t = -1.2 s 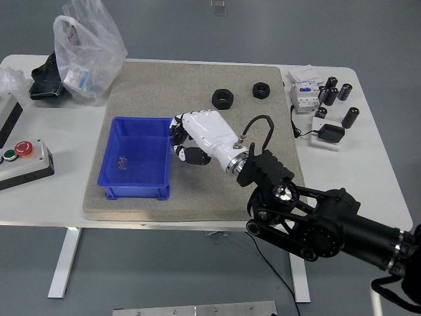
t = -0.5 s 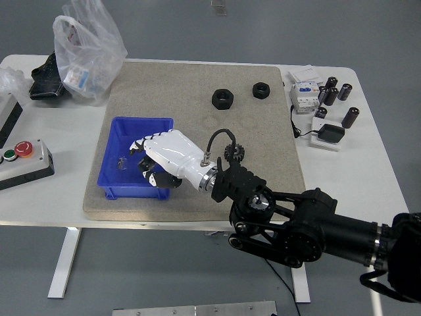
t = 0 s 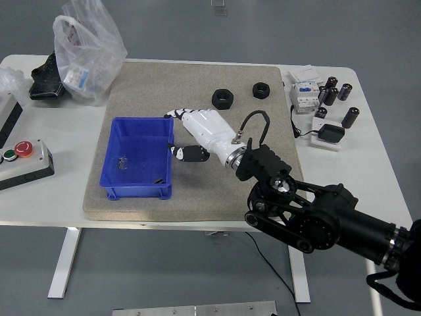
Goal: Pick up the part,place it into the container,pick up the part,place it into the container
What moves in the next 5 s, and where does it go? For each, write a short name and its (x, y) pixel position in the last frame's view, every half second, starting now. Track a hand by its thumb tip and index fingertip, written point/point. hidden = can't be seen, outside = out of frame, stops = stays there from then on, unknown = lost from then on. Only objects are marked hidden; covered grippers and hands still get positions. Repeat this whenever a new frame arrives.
small black gear: (159, 184) (159, 184) (159, 184) (159, 184) (159, 184) (159, 184) (159, 183) (158, 176) (154, 171) stops
large black gear: (234, 153) (234, 153) (234, 153) (229, 149) (209, 145) (153, 150) (149, 147) (152, 134) stops
white five-fingered robot hand: (168, 145)/(164, 117) (214, 136)/(226, 105) (220, 160)/(234, 127) (221, 163)/(228, 135) (210, 155)/(207, 133) (161, 161)/(147, 136) (159, 157)/(144, 129) (182, 132)/(171, 94) (242, 111)/(249, 80) (273, 136)/(275, 115) (287, 160)/(266, 148)

